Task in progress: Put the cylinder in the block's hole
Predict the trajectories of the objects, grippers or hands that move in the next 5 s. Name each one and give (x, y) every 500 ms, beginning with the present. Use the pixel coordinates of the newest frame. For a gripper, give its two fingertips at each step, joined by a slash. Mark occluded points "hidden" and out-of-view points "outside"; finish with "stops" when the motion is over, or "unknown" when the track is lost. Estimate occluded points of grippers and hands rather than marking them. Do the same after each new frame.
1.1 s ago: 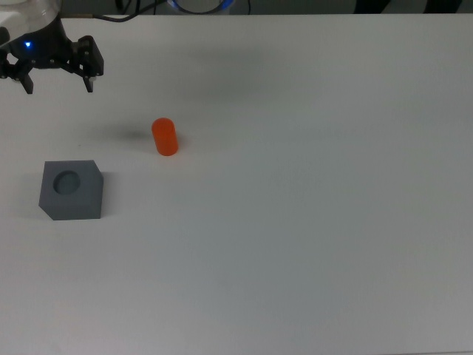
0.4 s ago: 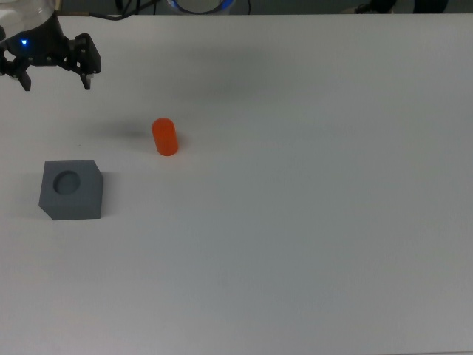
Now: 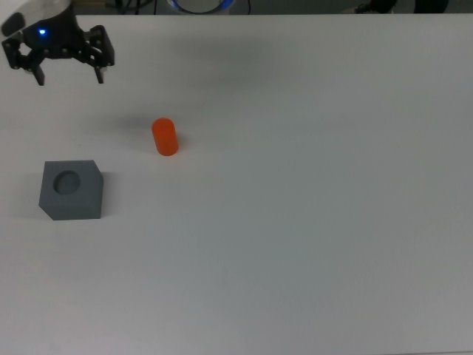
orange cylinder: (165, 137) (165, 137) (165, 137) (166, 137) (156, 140) (114, 153) (52, 173) (54, 176) (63, 170) (67, 167) (68, 167)
gripper: (45, 81)/(99, 80) (106, 92)/(154, 86) (132, 126)/(175, 116) (147, 132)/(183, 122) (152, 134)/(175, 128) (83, 134)/(111, 133) (35, 160)/(63, 161) (36, 165)/(64, 166) (46, 160)/(73, 160) (52, 154)/(79, 154) (28, 145)/(80, 145)

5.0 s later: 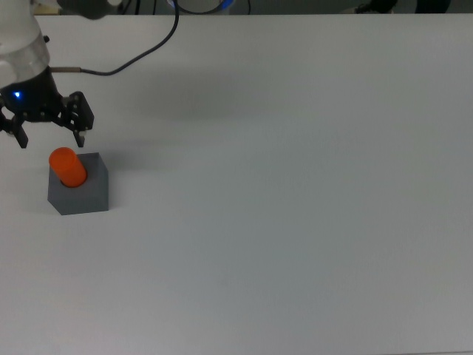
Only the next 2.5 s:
gripper: (28, 145)/(80, 145) (21, 113)/(76, 112) (27, 94)/(81, 93) (51, 98)/(105, 96) (61, 98)/(115, 94) (61, 98)/(114, 94)

